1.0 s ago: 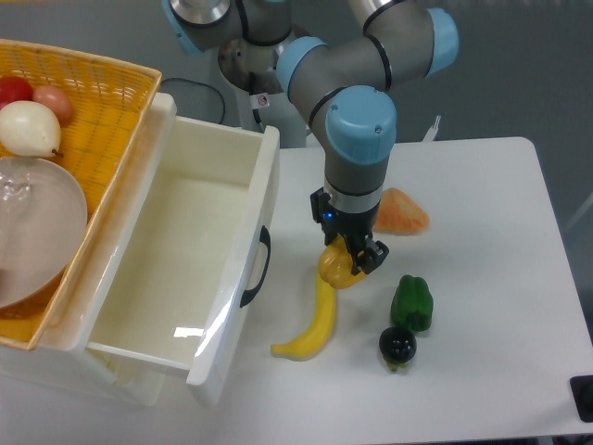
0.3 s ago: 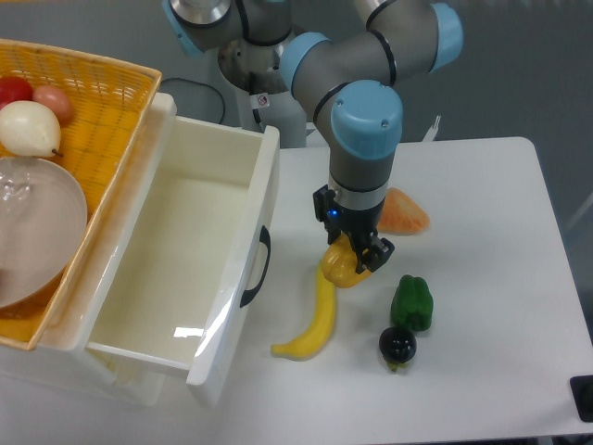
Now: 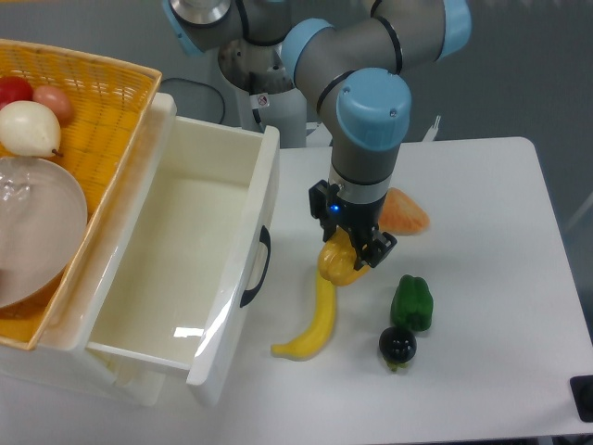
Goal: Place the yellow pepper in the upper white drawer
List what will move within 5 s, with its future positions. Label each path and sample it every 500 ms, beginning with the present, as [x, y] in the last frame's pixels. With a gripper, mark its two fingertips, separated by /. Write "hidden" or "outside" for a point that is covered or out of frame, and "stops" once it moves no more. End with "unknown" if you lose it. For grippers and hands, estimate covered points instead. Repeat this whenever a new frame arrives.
yellow bell pepper: [342, 258] [322, 247] [337, 221] [301, 205] [245, 204] [215, 203] [204, 212] [193, 219] [194, 244] [156, 256] [147, 258]
gripper: [352, 253]/[347, 249] [326, 250]/[319, 246] [344, 218]/[337, 216] [310, 202]/[302, 200] [242, 206]/[233, 202] [219, 202]/[209, 198] [207, 214]/[195, 209] [197, 224]/[183, 217] [219, 229]/[164, 202] [224, 226]/[165, 198] [269, 234]/[212, 201]

